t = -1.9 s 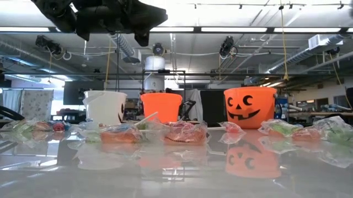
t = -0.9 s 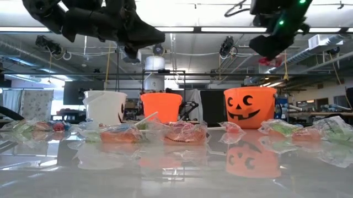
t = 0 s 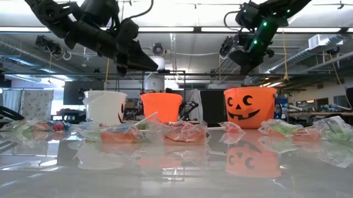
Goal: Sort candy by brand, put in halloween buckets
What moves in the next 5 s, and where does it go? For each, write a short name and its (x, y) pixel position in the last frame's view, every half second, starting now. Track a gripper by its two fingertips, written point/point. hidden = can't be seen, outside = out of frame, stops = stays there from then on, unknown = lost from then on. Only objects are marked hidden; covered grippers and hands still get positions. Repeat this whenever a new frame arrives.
robot's left gripper: (156, 70)/(158, 68) (152, 78)/(153, 77) (152, 78)/(153, 77) (154, 94)/(155, 93) (157, 89)/(158, 89) (158, 87)/(159, 86) (163, 77)/(164, 77) (160, 82)/(162, 81) (158, 88)/(159, 87) (157, 92)/(158, 91) (162, 102)/(164, 101)
robot's right gripper: (241, 75)/(244, 74) (219, 72)/(221, 73) (281, 111)/(277, 111) (296, 114)/(292, 114) (308, 128)/(308, 126) (312, 138)/(311, 136) (274, 123)/(274, 123) (253, 112)/(254, 113) (224, 92)/(226, 94) (263, 115)/(265, 117) (254, 130)/(258, 131)

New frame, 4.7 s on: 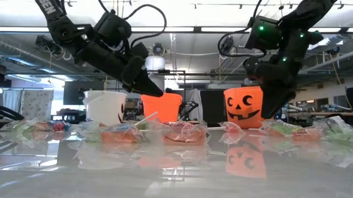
robot's left gripper: (161, 96)/(163, 95) (161, 103)/(163, 102) (160, 104)/(162, 104) (160, 103)/(161, 102) (142, 95)/(143, 95) (106, 109)/(109, 111) (94, 116)/(97, 116) (87, 122)/(89, 123) (111, 111)/(111, 111) (148, 75)/(148, 75) (163, 82)/(164, 82)
robot's right gripper: (263, 119)/(267, 121) (258, 137)/(262, 137) (224, 100)/(224, 100) (176, 77)/(176, 77) (152, 81)/(153, 82) (162, 71)/(167, 74) (161, 73)/(165, 76) (161, 74)/(165, 77) (162, 77)/(165, 80) (165, 61)/(168, 64) (187, 74)/(192, 76)

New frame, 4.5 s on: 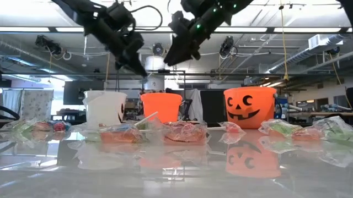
robot's left gripper: (148, 75)/(148, 75) (163, 82)/(164, 82) (154, 78)/(156, 77) (111, 82)/(113, 80) (81, 111)/(82, 111) (68, 125)/(70, 127) (73, 128)/(74, 128) (111, 99)/(111, 99) (155, 67)/(155, 67) (161, 81)/(163, 81) (156, 76)/(160, 75)
robot's right gripper: (165, 61)/(168, 64) (187, 74)/(192, 76) (187, 76)/(191, 80) (185, 69)/(188, 74) (184, 53)/(187, 59) (185, 46)/(187, 52) (186, 46)/(187, 53) (186, 44)/(188, 51) (186, 45)/(188, 51) stops

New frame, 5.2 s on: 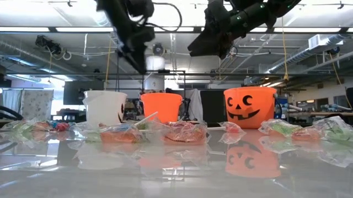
robot's left gripper: (141, 74)/(144, 73) (86, 91)/(89, 92) (45, 105)/(52, 108) (43, 109)/(58, 114) (40, 110)/(53, 117) (33, 126)/(43, 132) (39, 118)/(43, 121) (105, 76)/(110, 76) (153, 80)/(157, 79) (153, 88)/(160, 87) (146, 76)/(151, 75)
robot's right gripper: (188, 49)/(190, 55) (189, 50)/(191, 56) (189, 50)/(191, 56) (189, 51)/(191, 56) (189, 50)/(191, 56) (189, 50)/(191, 56) (190, 51)/(191, 57) (194, 59)/(196, 64) (198, 61)/(200, 66) stops

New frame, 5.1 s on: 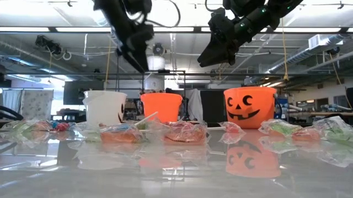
red lollipop: (62, 127) (62, 127) (62, 127) (62, 127) (88, 104) (124, 87) (156, 84) hidden hidden hidden hidden
robot's left gripper: (141, 72)/(146, 71) (102, 84)/(105, 83) (68, 117)/(70, 120) (62, 130)/(64, 131) (80, 112)/(80, 112) (133, 74)/(135, 73) (158, 86)/(161, 84) (163, 103)/(166, 102) (155, 93)/(159, 92) (150, 71)/(153, 70) (122, 78)/(126, 77)

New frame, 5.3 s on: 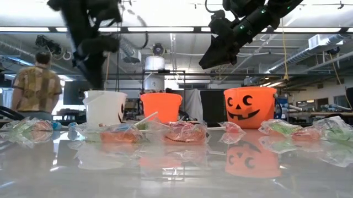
blue lollipop: (57, 126) (58, 126) (61, 126) (86, 105) (119, 79) (132, 74) hidden hidden hidden hidden hidden
robot's left gripper: (96, 91)/(99, 90) (50, 125)/(53, 127) (53, 131)/(55, 132) (80, 109)/(81, 109) (116, 80)/(117, 79) (136, 83)/(137, 83) (155, 82)/(156, 82) (154, 83)/(159, 82) (137, 71)/(140, 70) (90, 111)/(90, 112) (74, 131)/(75, 132)
robot's right gripper: (199, 65)/(202, 68) (199, 64)/(202, 68) (199, 64)/(202, 68) (201, 66)/(204, 70) (201, 66)/(203, 69) (204, 70)/(207, 73) (206, 73)/(209, 76) (209, 75)/(211, 78) (210, 77)/(213, 79) (207, 73)/(209, 76) (204, 71)/(207, 74)

